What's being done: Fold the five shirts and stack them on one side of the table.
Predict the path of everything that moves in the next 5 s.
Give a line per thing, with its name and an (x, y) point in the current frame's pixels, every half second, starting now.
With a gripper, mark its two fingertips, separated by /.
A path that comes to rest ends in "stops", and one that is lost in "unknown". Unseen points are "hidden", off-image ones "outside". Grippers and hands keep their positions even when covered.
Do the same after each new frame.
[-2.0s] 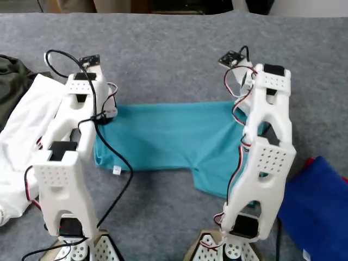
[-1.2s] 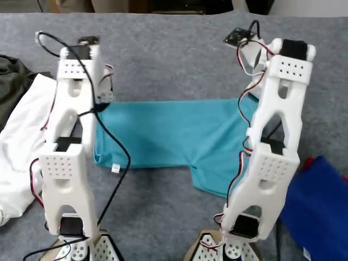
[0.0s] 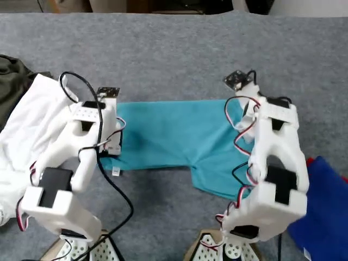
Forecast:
left gripper: (116, 156)/(109, 156) (109, 156)/(103, 156) (108, 125)/(102, 125) (105, 120)/(99, 120) (101, 114)/(95, 115) (96, 108)/(90, 109) (93, 107)/(87, 108) (90, 106)/(84, 107) (87, 107)/(81, 108) (84, 110)/(78, 111) (80, 113)/(74, 114)
right gripper: (252, 138)/(257, 134) (256, 141)/(260, 138) (256, 119)/(260, 115) (253, 117)/(257, 114) (253, 115)/(257, 112) (252, 110)/(256, 106) (254, 119)/(258, 116) (256, 128)/(260, 125) (252, 144)/(256, 138) (242, 169)/(245, 158) (231, 194)/(234, 177)

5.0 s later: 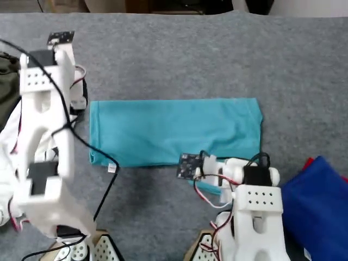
teal shirt: (182, 139) (182, 139) (182, 139) (181, 138) (178, 135) (175, 132) (172, 129) stops
left gripper: (80, 113)/(74, 114) (82, 124)/(75, 125) (84, 134)/(77, 135) (85, 140)/(78, 141) (85, 140)/(78, 141) (85, 140)/(78, 141) (85, 140)/(78, 141) (85, 140)/(78, 141) (85, 140)/(78, 141) (92, 146)/(85, 147) (102, 161)/(95, 161)
right gripper: (231, 194)/(234, 177) (228, 192)/(230, 180) (225, 191)/(226, 183) (223, 185)/(224, 179) (224, 167)/(225, 161) (220, 143)/(221, 137) (210, 123)/(211, 118) (212, 120)/(214, 111) (218, 120)/(220, 108) (232, 129)/(236, 120) (238, 122)/(242, 117)

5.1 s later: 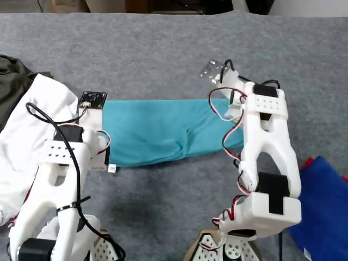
left gripper: (104, 164)/(97, 164) (108, 163)/(101, 162) (112, 161)/(105, 161) (115, 157)/(106, 157) (113, 141)/(96, 141) (111, 125)/(85, 126) (101, 140)/(76, 137) (102, 140)/(77, 136) (102, 139)/(90, 138) (105, 133)/(99, 132) (121, 124)/(116, 122)
right gripper: (239, 120)/(243, 116) (238, 118)/(242, 114) (238, 116)/(242, 112) (239, 114)/(243, 110) (249, 109)/(254, 106) (259, 104)/(264, 102) (259, 104)/(264, 102) (259, 104)/(264, 102) (259, 104)/(264, 102) (282, 110)/(288, 109) (314, 119)/(319, 119)

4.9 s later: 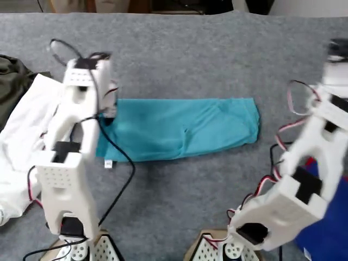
teal shirt: (174, 127) (190, 126) (203, 125) (207, 124) (211, 123) (214, 123) stops
left gripper: (109, 125)/(103, 123) (172, 120)/(167, 118) (205, 116)/(200, 114) (216, 117)/(211, 115) (228, 119)/(222, 117) (237, 122)/(232, 120) (244, 127)/(239, 125) (254, 129)/(237, 125) (225, 107)/(206, 105) (170, 89)/(157, 89) (130, 96)/(122, 97)
right gripper: (314, 119)/(319, 119) outside outside outside outside outside outside outside (338, 132)/(344, 131) (289, 110)/(294, 108) (227, 102)/(232, 99)

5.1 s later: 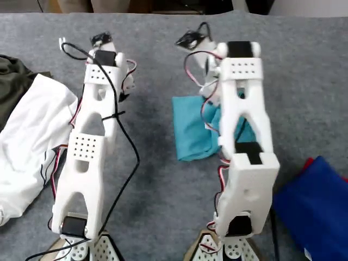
teal shirt: (214, 125) (214, 125) (215, 126) (215, 127) (216, 127) (216, 128) (216, 128) (219, 129) stops
left gripper: (124, 99)/(118, 100) (123, 99)/(117, 100) (123, 99)/(117, 100) (123, 99)/(117, 100) (123, 99)/(117, 100) (123, 99)/(117, 100) (123, 99)/(117, 100) (123, 99)/(117, 100) (128, 99)/(122, 100) (150, 98)/(144, 98) (181, 101)/(175, 100)
right gripper: (217, 105)/(222, 102) (211, 119)/(216, 116) (225, 125)/(229, 122) (236, 136)/(241, 133) (235, 131)/(240, 128) (222, 115)/(227, 112) (226, 125)/(231, 122) (243, 140)/(248, 137) (258, 145)/(262, 142) (273, 132)/(278, 129) (252, 114)/(257, 111)

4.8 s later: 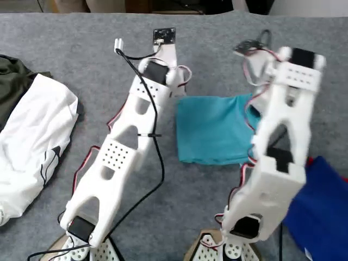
left gripper: (177, 98)/(171, 97) (188, 105)/(182, 105) (185, 107)/(179, 107) (185, 105)/(179, 105) (185, 108)/(179, 107) (185, 109)/(179, 109) (174, 104)/(168, 103) (156, 83)/(150, 82) (100, 86)/(93, 86) (91, 95)/(84, 95) (91, 95)/(84, 95)
right gripper: (257, 116)/(262, 113) (245, 110)/(250, 108) (251, 106)/(256, 103) (254, 121)/(259, 118) (253, 139)/(258, 137) (256, 150)/(260, 147) (264, 133)/(269, 131) (257, 163)/(264, 164) (247, 167)/(261, 172) (233, 149)/(246, 159) (233, 146)/(240, 153)

